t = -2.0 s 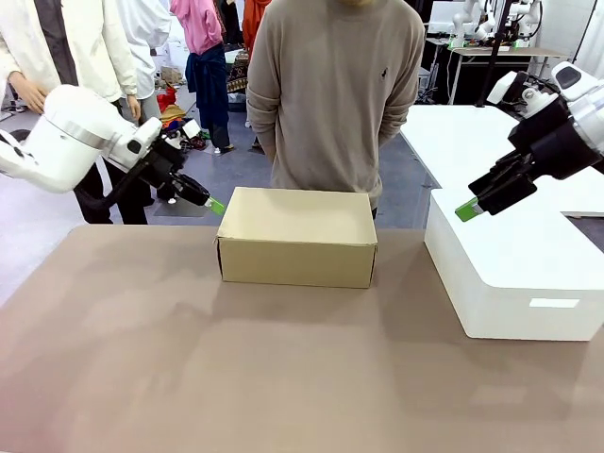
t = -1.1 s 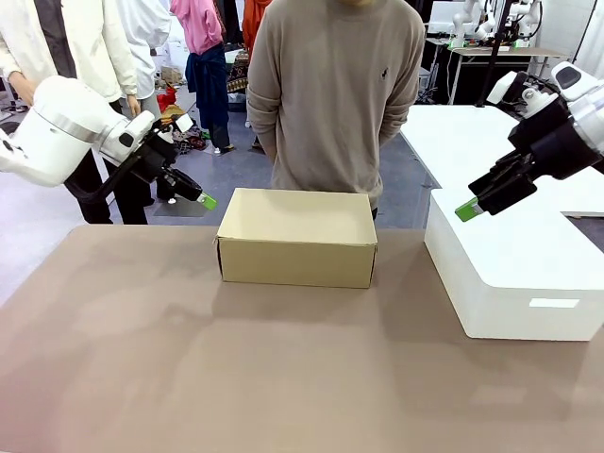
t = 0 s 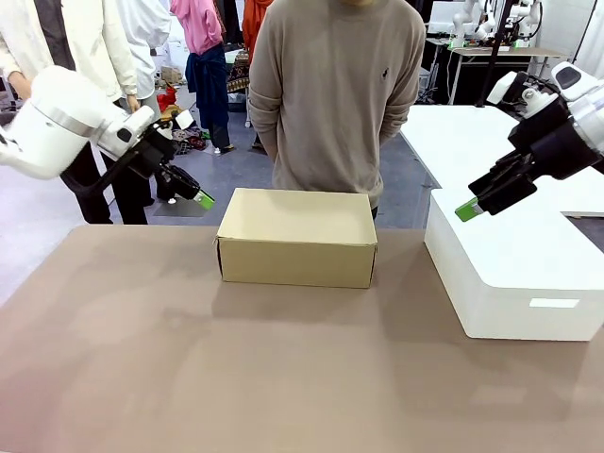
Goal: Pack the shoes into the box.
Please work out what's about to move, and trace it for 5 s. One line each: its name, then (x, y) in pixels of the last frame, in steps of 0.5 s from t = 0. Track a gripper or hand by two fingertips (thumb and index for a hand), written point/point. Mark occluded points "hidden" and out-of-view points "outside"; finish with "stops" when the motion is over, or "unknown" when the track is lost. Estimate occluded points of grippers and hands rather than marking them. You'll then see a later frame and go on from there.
robot's left gripper: (213, 205)/(214, 204) (179, 201)/(182, 191) (131, 219)/(138, 201) (112, 234)/(119, 212) (105, 250)/(110, 225) stops
robot's right gripper: (472, 193)/(460, 215) (472, 193)/(460, 215) (442, 179)/(433, 192) (381, 166)/(379, 169) (356, 173)/(356, 174) (357, 171)/(357, 172) (350, 178)/(349, 178) (320, 188)/(320, 188) (311, 191)/(310, 191) (307, 205)/(306, 205) (307, 214)/(306, 214)

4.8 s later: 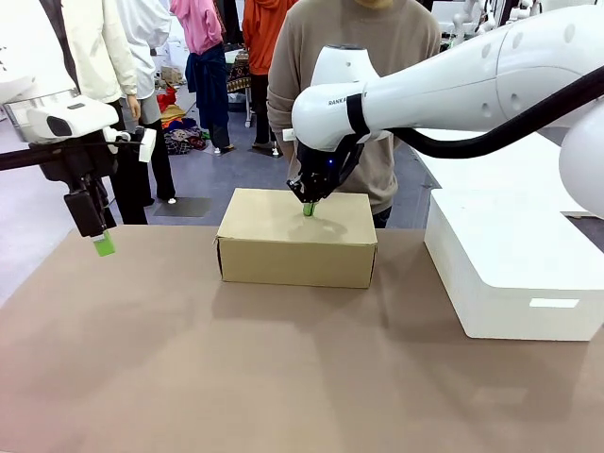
brown cardboard shoe box: (296, 238) (296, 238) (296, 238) (296, 238) (296, 238) (296, 238) (296, 236) (337, 164) (425, 99) (477, 134) (479, 141)
hand on the left: outside outside outside outside (261, 207)/(254, 219) (225, 193)/(207, 210) (233, 202)/(219, 226) (255, 137)/(258, 169) (364, 73)/(377, 115) (444, 128)/(455, 148) (400, 158)/(406, 174)
hand on the right: outside outside outside outside (383, 220)/(389, 227) (383, 209)/(391, 231) (370, 208)/(380, 236) (399, 127)/(414, 154) (447, 59)/(472, 76) (459, 93)/(479, 99) (439, 118)/(455, 124)
robot's right gripper: (307, 212)/(306, 212) (307, 214)/(306, 214) (307, 187)/(306, 187) (317, 185)/(317, 186) (353, 196)/(345, 200) (412, 217)/(389, 233) (433, 239)/(404, 262) stops

